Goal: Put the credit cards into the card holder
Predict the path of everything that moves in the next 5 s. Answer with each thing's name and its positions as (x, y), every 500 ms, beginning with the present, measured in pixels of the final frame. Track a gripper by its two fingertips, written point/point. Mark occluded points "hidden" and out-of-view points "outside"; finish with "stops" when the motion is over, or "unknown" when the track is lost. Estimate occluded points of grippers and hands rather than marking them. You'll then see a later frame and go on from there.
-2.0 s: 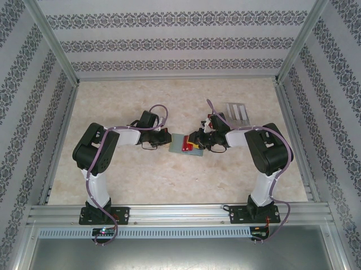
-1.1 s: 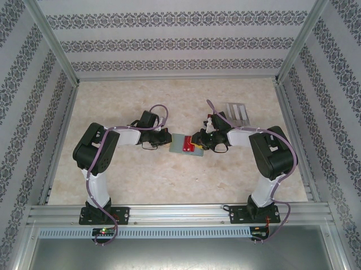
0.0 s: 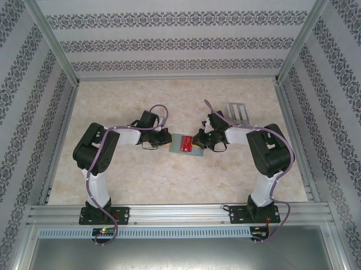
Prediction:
red credit card: (186, 143) (180, 143) stops
orange credit card: (229, 111) (229, 111) (229, 111) (229, 111) (229, 112) (230, 112) (228, 112) (228, 113) (227, 113) (227, 114) (218, 125)
robot's right gripper: (192, 144)/(192, 145) (186, 144)/(186, 144) (185, 143)/(186, 144) (204, 125)/(210, 127) (225, 107)/(236, 106) (220, 113)/(230, 113) (219, 111)/(227, 112) (222, 111)/(225, 111) (224, 110)/(225, 110) (229, 110)/(230, 110) (235, 109)/(235, 109)

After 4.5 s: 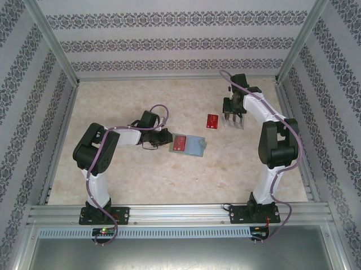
orange credit card: (227, 114) (218, 125) (208, 136) (201, 143) (199, 144) (197, 141) (194, 140) (188, 141) stops
robot's left gripper: (171, 141)/(172, 141) (171, 141)/(172, 141) (171, 141)/(173, 141) (171, 141)/(173, 141) (171, 141)/(173, 141) (171, 141)/(173, 141) (171, 141)/(175, 140) (169, 141)/(173, 140) (163, 141)/(168, 140) stops
robot's right gripper: (229, 110)/(230, 110) (235, 108)/(236, 108) (206, 136)/(206, 136) (206, 146)/(206, 146) (203, 145)/(203, 145) (197, 142)/(198, 142) (195, 139)/(195, 139) (190, 139)/(190, 139) (193, 140)/(193, 140) (193, 143)/(193, 144) (196, 142)/(196, 143)

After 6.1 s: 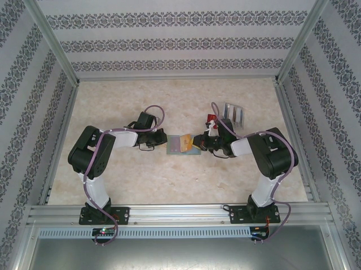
orange credit card: (186, 143) (184, 144) (182, 144) (179, 145) (177, 145) stops
robot's right gripper: (191, 142)/(191, 143) (190, 144)/(190, 144) (189, 144)/(189, 144) (184, 145)/(184, 145) (180, 146)/(181, 146) (183, 144)/(188, 147) (188, 148)/(195, 151) (186, 147)/(190, 148) (187, 146)/(187, 147) (176, 143)/(180, 144) (183, 135)/(190, 137)

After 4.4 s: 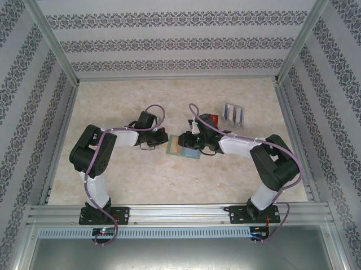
robot's left gripper: (168, 140)/(168, 140) (167, 140)/(167, 140) (160, 142)/(164, 141) stops
robot's right gripper: (178, 142)/(182, 143) (178, 140)/(185, 142) (210, 115)/(220, 117) (220, 108)/(231, 109) (228, 109)/(237, 109) (223, 105)/(233, 105) (223, 112)/(234, 111) (229, 110)/(237, 110) (230, 113)/(241, 113) (232, 114)/(243, 113) (235, 113)/(243, 113)

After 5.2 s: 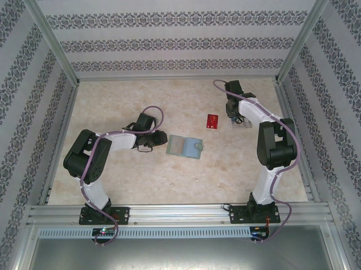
robot's right gripper: (236, 113)/(244, 113) (239, 113)/(245, 112) (241, 112)/(243, 112) (239, 110)/(240, 110) (239, 107)/(240, 107) (241, 112)/(246, 111) (244, 112)/(248, 111) (240, 113)/(247, 113) (239, 112)/(249, 112) (237, 112)/(247, 112) (235, 110)/(244, 110)

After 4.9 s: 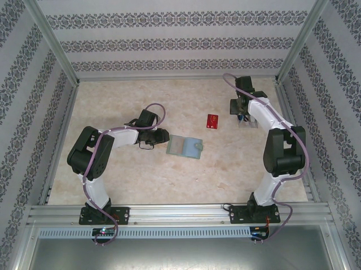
blue credit card: (241, 114) (241, 114) (241, 114) (241, 114) (225, 125) (206, 138) (192, 147) (189, 146) (187, 144) (184, 144) (182, 143)
robot's right gripper: (235, 110)/(245, 110) (234, 115)/(238, 114) (236, 113)/(238, 113) (238, 113)/(238, 113) (238, 106)/(239, 106) (211, 134)/(211, 134) (197, 148)/(198, 148) (194, 148)/(194, 148) (192, 146)/(192, 147) (189, 147)/(190, 147) (185, 145)/(186, 146)

